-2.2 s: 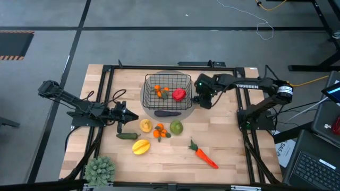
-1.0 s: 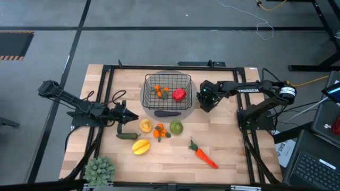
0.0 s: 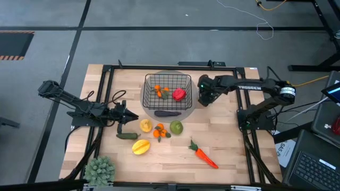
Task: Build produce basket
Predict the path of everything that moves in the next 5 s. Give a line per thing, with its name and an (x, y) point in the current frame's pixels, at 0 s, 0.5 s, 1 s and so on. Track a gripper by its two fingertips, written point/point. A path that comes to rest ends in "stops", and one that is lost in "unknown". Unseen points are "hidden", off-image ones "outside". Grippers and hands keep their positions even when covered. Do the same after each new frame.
dark grape bunch: (205, 94) (196, 91) (187, 89) (178, 86) (178, 86) (177, 86) (176, 86) (175, 87) (173, 88) (173, 91) (175, 99)
robot's right gripper: (207, 94)/(207, 94) (202, 81)/(202, 81) (183, 81)/(183, 81) (176, 82)/(176, 82) (176, 83)/(176, 83) (176, 83)/(176, 83) (175, 82)/(175, 82) (174, 85)/(174, 85) (171, 84)/(171, 84) (170, 83)/(171, 77) (173, 85)/(175, 78)

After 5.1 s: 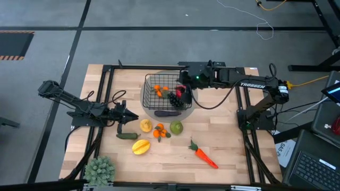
round green fruit: (176, 127) (176, 127) (176, 127) (176, 127) (176, 127) (176, 127) (176, 127) (176, 127) (176, 127) (174, 129) (169, 126)
robot's right gripper: (174, 90)/(176, 83) (182, 126)/(180, 120) (175, 128)/(173, 121) (177, 127)/(176, 120) (179, 128)/(179, 122) (178, 128)/(178, 122) (178, 129)/(178, 123) (178, 128)/(178, 125) (178, 126)/(178, 126) (175, 128)/(175, 128) (168, 128)/(168, 128)

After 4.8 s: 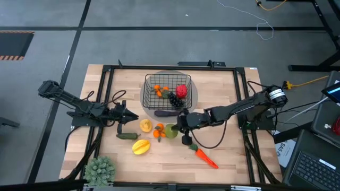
round green fruit: (171, 131) (166, 119) (161, 107) (156, 95) (157, 97) stops
robot's right gripper: (172, 129)/(172, 129) (162, 125)/(162, 125) (157, 108)/(157, 108) (159, 94)/(159, 94) (159, 94)/(159, 94) (158, 96)/(158, 95) (158, 97)/(158, 92) (160, 106)/(161, 101) (189, 145)/(186, 141) (199, 149)/(198, 145) (196, 150)/(196, 146)

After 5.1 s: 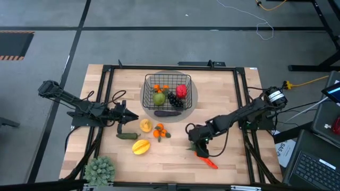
orange carrot: (202, 156) (203, 155) (205, 154) (201, 152) (198, 142) hidden hidden hidden (178, 91) (176, 91) (175, 88)
robot's right gripper: (194, 150)/(194, 146) (193, 151)/(193, 147) (193, 149)/(193, 149) (191, 146)/(191, 146) (189, 140)/(189, 140) (184, 134)/(184, 134) (178, 116)/(178, 116) (172, 95)/(172, 95) (170, 89)/(170, 89) (168, 89)/(168, 89) (169, 85)/(169, 85)

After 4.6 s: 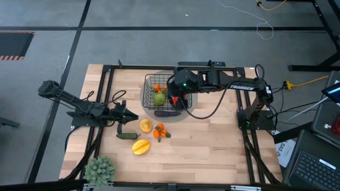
orange carrot: (175, 91) (175, 87) (175, 86) (170, 86) (168, 85) (167, 85) (167, 91) (167, 97) stops
robot's right gripper: (168, 89)/(168, 89) (169, 84)/(169, 84) (169, 83)/(169, 83) (165, 79)/(165, 79) (163, 77)/(163, 77) (162, 76)/(162, 76) (163, 73)/(163, 71) (163, 73)/(165, 68) (165, 121)/(164, 116) (148, 134)/(148, 129) (148, 128)/(149, 123)

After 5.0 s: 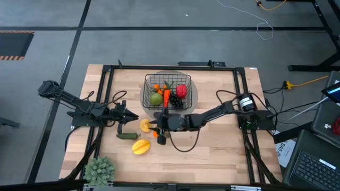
small yellow pumpkin: (146, 125) (146, 125) (146, 125) (146, 125) (146, 125) (146, 125) (146, 125) (147, 125) (147, 125) (150, 120) (156, 111)
robot's right gripper: (148, 128)/(149, 123) (147, 127)/(148, 122) (146, 125)/(147, 120) (146, 124)/(147, 119) (146, 125)/(147, 120) (146, 125)/(147, 120) (141, 126)/(142, 121) (143, 125)/(144, 121) (144, 125)/(144, 124) (144, 126)/(144, 126) (151, 114)/(151, 114)

